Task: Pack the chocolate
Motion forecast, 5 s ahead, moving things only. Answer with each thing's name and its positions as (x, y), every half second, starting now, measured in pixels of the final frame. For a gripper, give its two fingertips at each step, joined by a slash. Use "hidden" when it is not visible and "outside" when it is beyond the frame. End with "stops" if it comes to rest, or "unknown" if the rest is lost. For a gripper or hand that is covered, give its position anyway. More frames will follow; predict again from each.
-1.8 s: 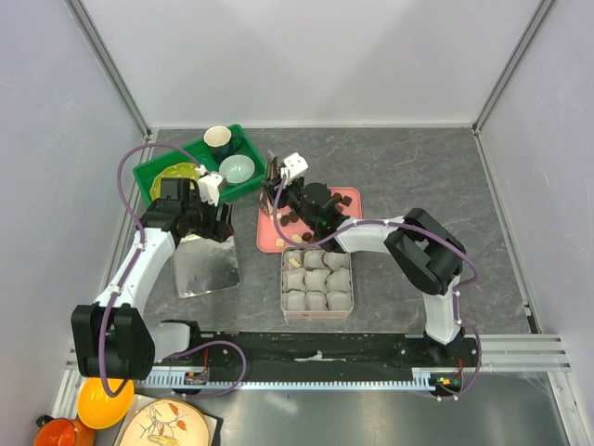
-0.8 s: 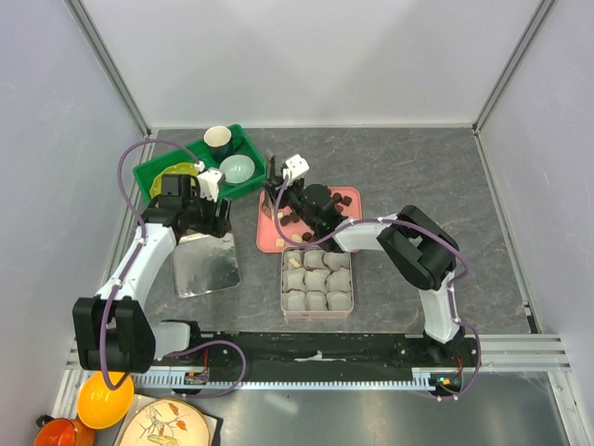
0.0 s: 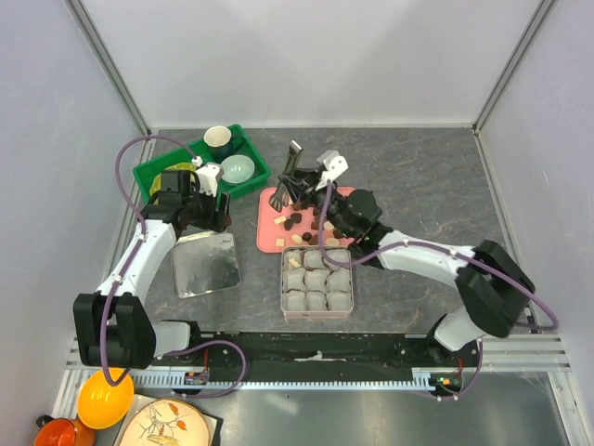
metal tongs: (286, 177) (308, 213) (316, 228) (315, 228) (311, 220) (289, 212) (272, 208) (272, 213) (273, 211) (288, 194) (302, 189)
robot's left gripper: (209, 215)/(230, 221) (209, 215)/(230, 222) (209, 216)/(230, 223) (209, 216)/(230, 223) (216, 200)/(238, 209) (250, 172)/(271, 186) (256, 177)/(277, 192) (255, 184)/(275, 199) (251, 184)/(273, 199) (229, 171)/(259, 188) (216, 190)/(243, 202)
robot's right gripper: (280, 175)/(287, 169) (309, 214)/(315, 207) (310, 226)/(316, 220) (306, 227)/(315, 218) (303, 221)/(310, 214) (281, 211)/(287, 204) (265, 208)/(271, 201) (263, 215)/(270, 206) (262, 209)/(266, 204) (273, 193)/(278, 189) (300, 179)/(305, 176)

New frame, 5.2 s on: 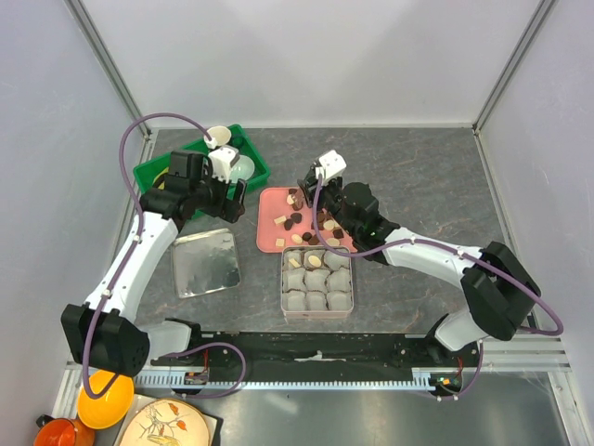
metal tongs: (304, 191) (301, 192) (298, 195) (299, 194) (317, 204) (344, 222) (342, 232) (342, 233) (343, 232) (337, 217) (315, 188)
dark round chocolate: (295, 217) (295, 217) (295, 217) (297, 216) (311, 226) (332, 243) hidden hidden (340, 264) stops
robot's right gripper: (298, 180)/(308, 174) (294, 186)/(305, 180) (292, 190)/(301, 184) (293, 189)/(301, 184) (306, 174)/(314, 168) (337, 217)/(344, 211) (334, 226)/(341, 220) (334, 226)/(342, 219) (334, 226)/(344, 218) (333, 210)/(339, 206) (307, 182)/(315, 177)

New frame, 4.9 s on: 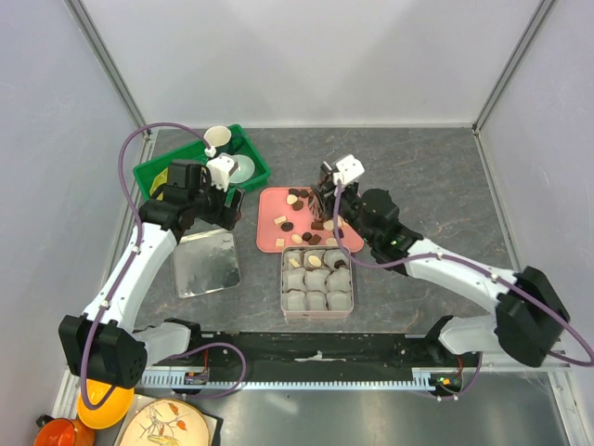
metal tongs: (320, 191) (301, 180) (297, 180) (297, 180) (307, 178) (303, 202) (299, 228) (296, 250) (299, 238) (299, 192) (289, 177)
brown oval chocolate: (297, 205) (297, 205) (297, 205) (297, 205) (298, 204) (296, 229) (295, 256) (293, 280) stops
robot's right gripper: (312, 185)/(319, 181) (292, 171)/(304, 164) (291, 174)/(303, 168) (290, 174)/(299, 169) (298, 171)/(306, 166) (295, 227)/(302, 219) (289, 248)/(294, 240) (284, 249)/(292, 238) (290, 237)/(296, 229) (290, 182)/(295, 178) (279, 164)/(290, 158)

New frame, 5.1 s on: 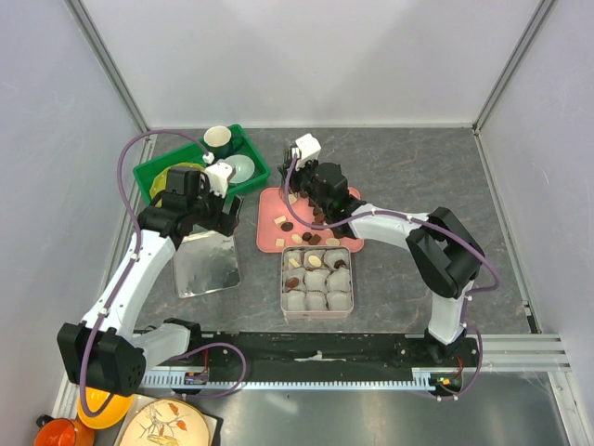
metal tongs: (288, 175) (289, 175) (289, 174) (287, 175) (286, 176) (285, 176) (312, 194) (318, 242) (313, 249) (313, 239) (307, 208)
white rounded chocolate: (291, 199) (291, 199) (291, 199) (291, 200) (289, 201) (288, 201) hidden hidden (313, 278) stops
robot's right gripper: (279, 166)/(290, 159) (281, 167)/(292, 161) (282, 165)/(293, 159) (281, 167)/(291, 160) (275, 172)/(285, 166) (278, 169)/(285, 165) (305, 190)/(312, 183) (309, 241)/(316, 233) (302, 247)/(309, 238) (302, 243)/(310, 234) (300, 202)/(305, 197)

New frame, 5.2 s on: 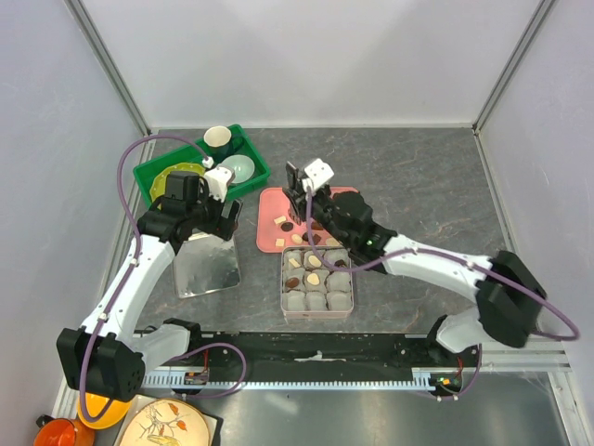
metal tongs: (295, 193) (274, 188) (275, 191) (277, 192) (297, 185) (330, 207) (344, 232) (340, 234) (335, 236) (320, 193) (312, 174)
white rectangular chocolate: (279, 220) (279, 220) (279, 220) (282, 219) (297, 210) (327, 234) (343, 264) (341, 274) (340, 284) stops
robot's right gripper: (284, 188)/(290, 184) (265, 182)/(276, 173) (267, 185)/(278, 177) (268, 186)/(276, 180) (277, 165)/(285, 159) (327, 210)/(335, 203) (332, 235)/(339, 228) (324, 245)/(334, 236) (325, 234)/(332, 228) (306, 185)/(312, 180) (299, 164)/(311, 158)

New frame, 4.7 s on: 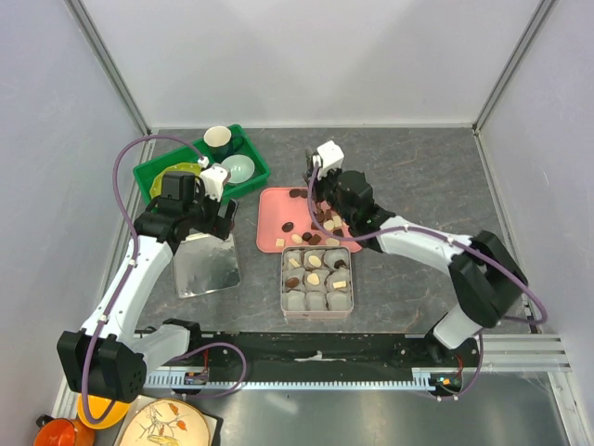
metal tongs: (313, 180) (311, 171) (313, 170) (318, 179) (312, 188) (306, 189) (304, 189) (309, 234) (309, 264) (306, 271) (304, 238)
dark rectangular chocolate: (313, 202) (313, 202) (313, 202) (312, 204) (306, 207) (299, 207) (292, 205) (295, 256) (297, 290) (296, 302) (296, 302)
robot's right gripper: (304, 174)/(311, 170) (300, 163)/(312, 157) (304, 163)/(315, 158) (308, 173)/(319, 169) (302, 190)/(312, 184) (297, 184)/(305, 179) (294, 181)/(300, 176) (302, 225)/(307, 218) (299, 268)/(302, 261) (295, 272)/(299, 262) (296, 248)/(302, 240)

